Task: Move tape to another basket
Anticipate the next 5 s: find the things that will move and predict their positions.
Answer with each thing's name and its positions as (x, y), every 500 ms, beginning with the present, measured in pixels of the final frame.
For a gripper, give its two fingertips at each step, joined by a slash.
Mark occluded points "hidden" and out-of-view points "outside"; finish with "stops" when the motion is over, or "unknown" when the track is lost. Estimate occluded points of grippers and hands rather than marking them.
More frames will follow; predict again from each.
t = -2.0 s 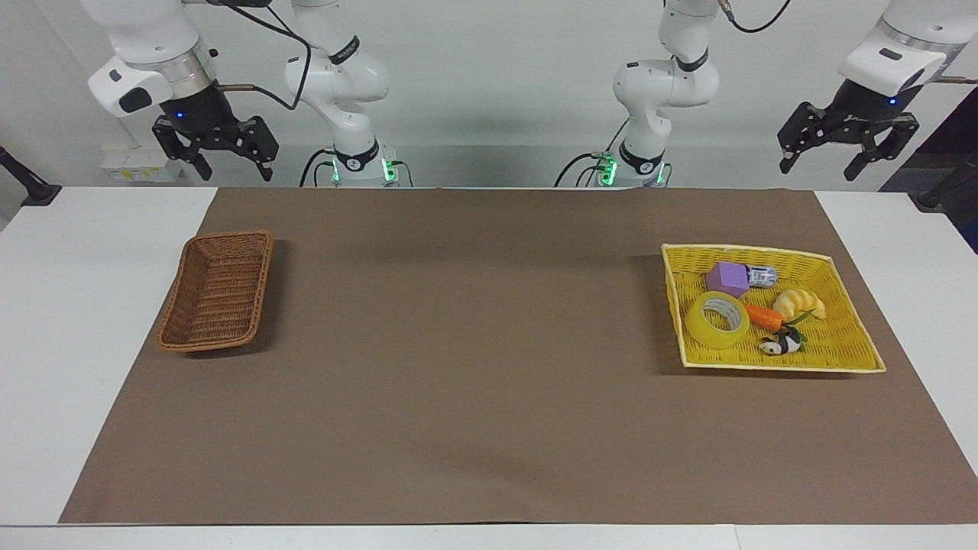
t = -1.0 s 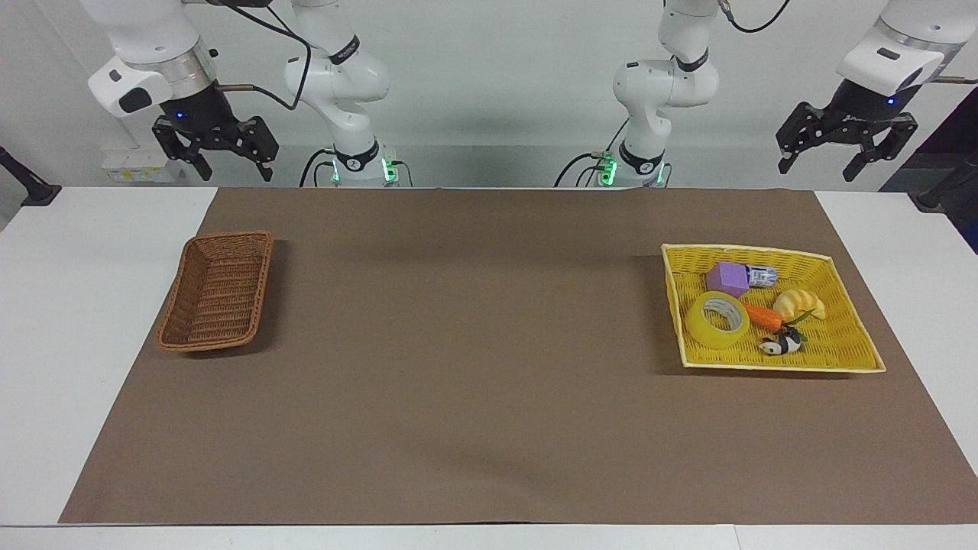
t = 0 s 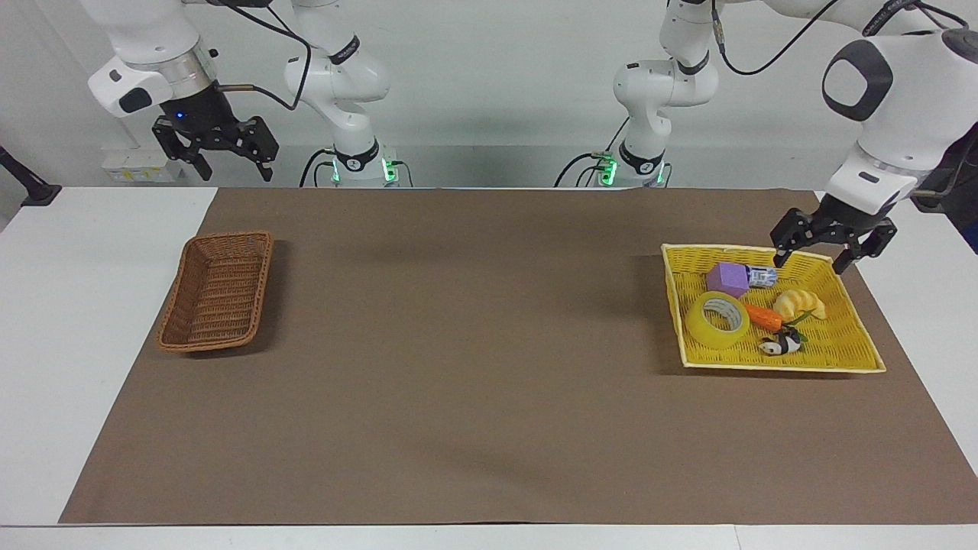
yellow tape roll: (717, 319) (717, 319) (717, 319) (717, 319) (713, 313) (725, 316) (722, 309) (694, 302) (681, 301) (668, 301) (644, 298)
robot's left gripper: (781, 265)/(836, 270) (752, 309)/(801, 318) (725, 310)/(767, 319) (719, 314)/(754, 321) (728, 317)/(740, 319) (745, 321)/(755, 323) (752, 311)/(763, 313) (713, 307)/(724, 309) (702, 307)/(712, 310) (690, 307)/(700, 310) (664, 303)/(673, 306)
robot's right gripper: (210, 176)/(267, 177) (210, 176)/(267, 177) (210, 176)/(267, 177) (210, 176)/(267, 177) (213, 177)/(270, 177) (250, 196)/(301, 190) (299, 224)/(341, 210) (368, 262)/(407, 245) (445, 277)/(482, 260) (482, 267)/(519, 248) (493, 270)/(530, 252)

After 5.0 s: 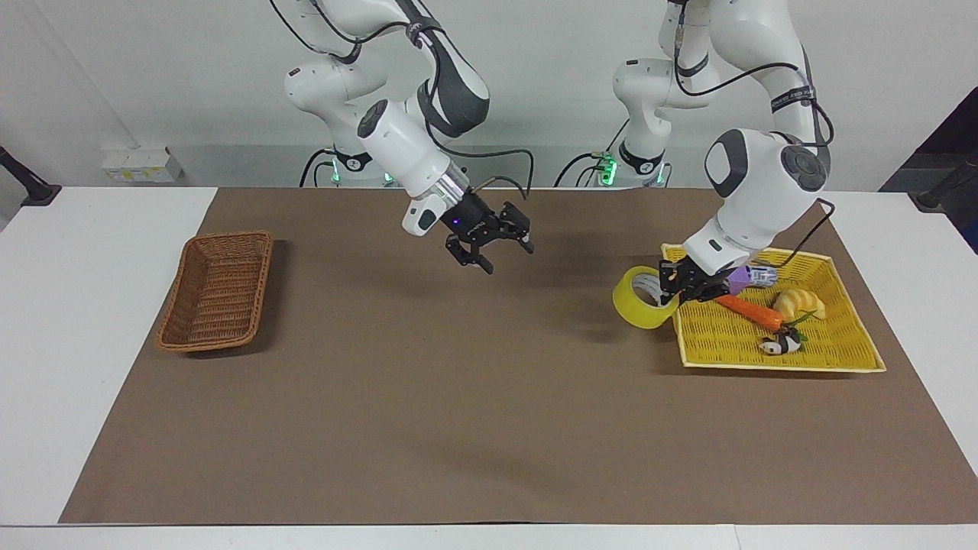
yellow tape roll: (645, 298) (623, 294) (560, 281) (529, 275) (510, 268) (504, 263) (503, 261) (502, 258) (491, 260) (440, 260) (352, 241)
robot's left gripper: (664, 304)/(674, 307) (639, 299)/(648, 302) (576, 286)/(585, 288) (545, 279)/(555, 280) (530, 273)/(539, 275) (522, 267)/(531, 269) (520, 265)/(530, 267) (518, 263)/(532, 266) (534, 260)/(577, 269) (622, 281)/(670, 291) (691, 245)/(749, 255)
robot's right gripper: (493, 270)/(530, 252) (490, 269)/(527, 250) (484, 271)/(521, 251) (472, 273)/(509, 253) (471, 274)/(508, 253) (483, 274)/(499, 267) (491, 271)/(491, 271) (491, 266)/(491, 266) (486, 265)/(486, 265) (422, 276)/(422, 276) (342, 260)/(342, 260)

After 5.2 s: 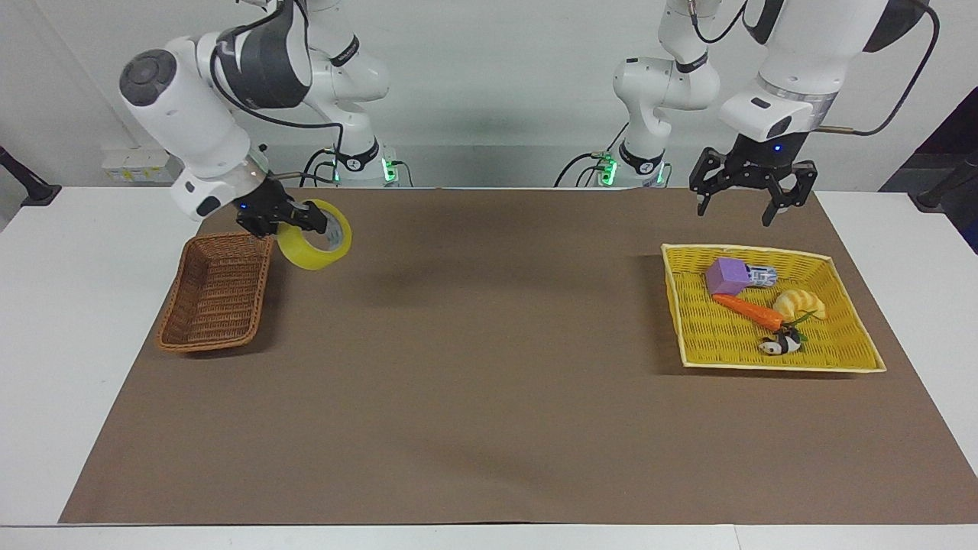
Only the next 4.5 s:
yellow tape roll: (315, 234) (233, 216) (218, 234) (212, 254) (211, 270) stops
robot's left gripper: (704, 213)/(765, 222) (748, 190)/(811, 198) stops
robot's right gripper: (299, 240)/(299, 240) (221, 219)/(221, 219) (206, 241)/(206, 241) (194, 246)/(195, 246) (190, 269)/(217, 274) (170, 264)/(215, 273) (163, 275)/(213, 281) (188, 262)/(243, 269) (185, 217)/(241, 222) (190, 209)/(246, 213)

